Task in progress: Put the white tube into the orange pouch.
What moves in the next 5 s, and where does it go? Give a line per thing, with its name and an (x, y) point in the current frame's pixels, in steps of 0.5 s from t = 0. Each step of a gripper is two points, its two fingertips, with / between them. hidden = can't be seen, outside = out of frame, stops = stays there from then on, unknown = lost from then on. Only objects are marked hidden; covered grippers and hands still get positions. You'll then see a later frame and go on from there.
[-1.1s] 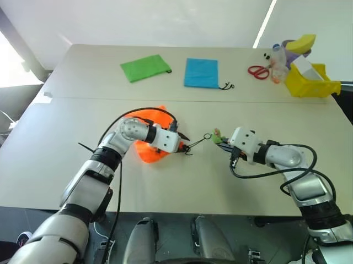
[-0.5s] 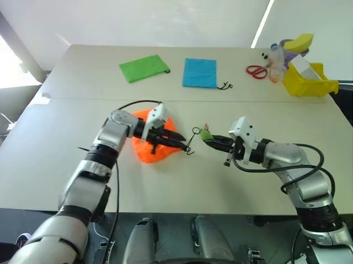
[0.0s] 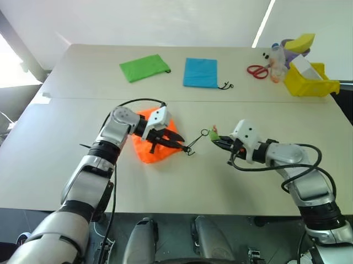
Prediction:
green plush keychain charm: (214, 135) (214, 135) (214, 135) (214, 135) (214, 135) (214, 135) (214, 135) (214, 135) (214, 135) (214, 135) (221, 126)
left gripper: (184, 141)/(186, 148) (187, 131)/(187, 149) (187, 140)/(187, 150) (187, 150)/(186, 152) (189, 140)/(189, 144) (192, 131)/(191, 136) (189, 135)/(186, 155) (191, 140)/(189, 157) (190, 144)/(189, 151) (191, 147)/(190, 151) (173, 151)/(172, 156)
right gripper: (213, 137)/(211, 141) (213, 137)/(211, 141) (213, 137)/(211, 141) (213, 137)/(211, 141) (213, 137)/(211, 141) (213, 137)/(211, 141) (213, 137)/(211, 141) (213, 137)/(211, 141) (213, 137)/(211, 141) (213, 137)/(211, 141) (225, 128)/(223, 131)

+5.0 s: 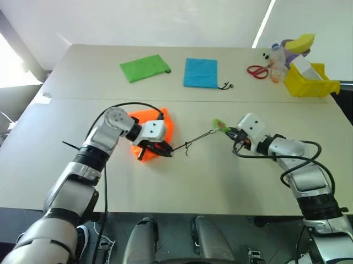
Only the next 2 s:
green plush keychain charm: (221, 126) (222, 123) (221, 124) (221, 139) (221, 139)
left gripper: (173, 151)/(172, 156) (160, 155)/(158, 161) (156, 156)/(154, 163) (168, 131)/(167, 155) (122, 113)/(135, 127)
right gripper: (225, 128)/(223, 131) (228, 124)/(226, 128) (226, 125)/(224, 128) (228, 134)/(215, 153) (220, 144)/(208, 167)

